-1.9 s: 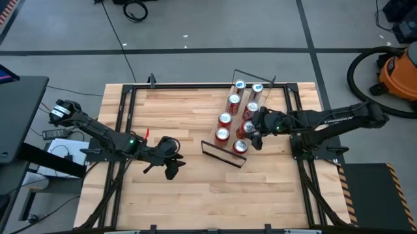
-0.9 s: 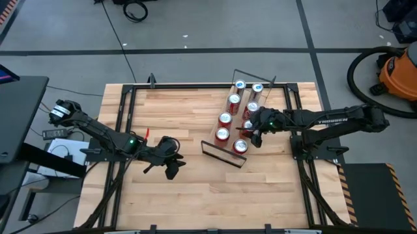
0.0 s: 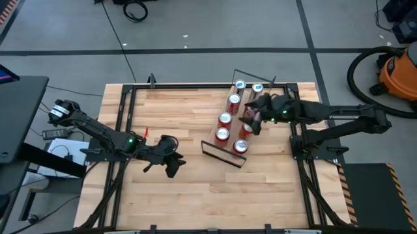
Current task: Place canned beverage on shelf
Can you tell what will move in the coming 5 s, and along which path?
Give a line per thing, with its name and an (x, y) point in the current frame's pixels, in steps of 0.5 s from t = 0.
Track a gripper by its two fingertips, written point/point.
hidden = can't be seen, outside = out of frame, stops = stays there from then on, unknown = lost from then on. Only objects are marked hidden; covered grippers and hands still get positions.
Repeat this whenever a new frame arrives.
robot's left gripper: (184, 157)/(186, 163) (181, 142)/(183, 147) (176, 126)/(178, 130) (172, 123)/(173, 126) (172, 123)/(173, 126) (169, 121)/(169, 125) (162, 116)/(162, 120) (164, 117)/(164, 119) (168, 119)/(168, 119) (162, 122)/(162, 122) (163, 125)/(163, 125)
robot's right gripper: (238, 119)/(244, 105) (257, 116)/(262, 105) (262, 134)/(269, 123) (256, 139)/(263, 128) (252, 137)/(260, 126) (253, 137)/(260, 127) (255, 127)/(259, 119) (261, 124)/(261, 118) (265, 120)/(267, 115) (262, 126)/(263, 122) (263, 125)/(263, 122)

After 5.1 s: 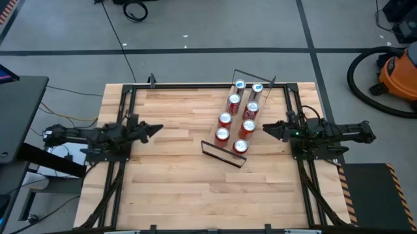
robot's right gripper: (262, 128)/(262, 125) (265, 124)/(263, 121) (264, 123)/(263, 119) (261, 134)/(262, 125) (261, 138)/(262, 128) stops

